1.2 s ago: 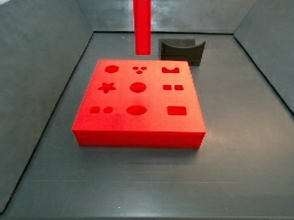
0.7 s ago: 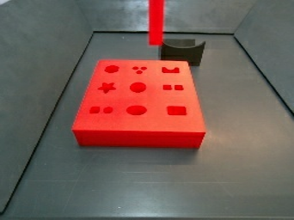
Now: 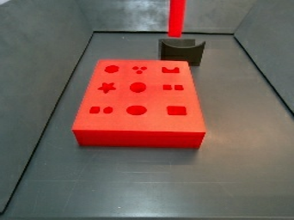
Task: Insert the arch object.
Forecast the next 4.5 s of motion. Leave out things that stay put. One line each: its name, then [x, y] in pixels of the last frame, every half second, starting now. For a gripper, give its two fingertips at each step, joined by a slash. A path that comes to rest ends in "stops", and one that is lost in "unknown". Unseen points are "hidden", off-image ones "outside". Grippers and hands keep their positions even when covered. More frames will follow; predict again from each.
red arch-shaped peg: [176, 16] [179, 15] [187, 17] [183, 25] [179, 32] [179, 33] [178, 33] [177, 37] [177, 40] [175, 55]
gripper: outside outside outside [192, 0]/outside [186, 18]/[181, 12] [184, 16]/[183, 10] [183, 17]/[183, 11] [182, 20]/[181, 13] [182, 26]/[180, 20] [179, 43]/[177, 36]

